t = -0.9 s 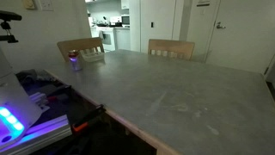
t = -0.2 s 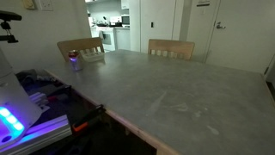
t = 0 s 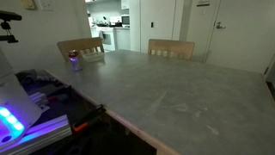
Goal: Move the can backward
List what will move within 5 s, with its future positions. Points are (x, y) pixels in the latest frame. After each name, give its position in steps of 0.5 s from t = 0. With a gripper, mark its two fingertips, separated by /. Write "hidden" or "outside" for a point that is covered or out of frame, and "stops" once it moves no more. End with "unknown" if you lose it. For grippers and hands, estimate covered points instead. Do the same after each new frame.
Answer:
gripper: outside outside/(91, 1) (100, 9)/(86, 10) (98, 18)/(83, 19) (92, 26)/(76, 26) (90, 26)/(74, 26) (79, 34)/(63, 33) (77, 43)/(61, 44) (77, 47)/(62, 49) (82, 52)/(67, 53) (80, 53)/(66, 53)

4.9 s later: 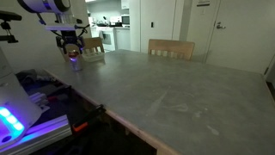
silver and red can: (76, 61) (76, 60) (76, 59) (86, 57) (93, 55) (98, 54) (108, 53) (123, 53) (132, 55) (136, 56) (138, 55)
gripper: (81, 53)/(67, 54) (77, 53)/(67, 53) (79, 52)/(68, 52) (89, 49)/(78, 50) (99, 46)/(89, 47) (99, 46)/(89, 47) (110, 45)/(100, 46) (127, 46)/(118, 46) (137, 48)/(129, 48) (140, 49)/(134, 48) (143, 49)/(138, 47)

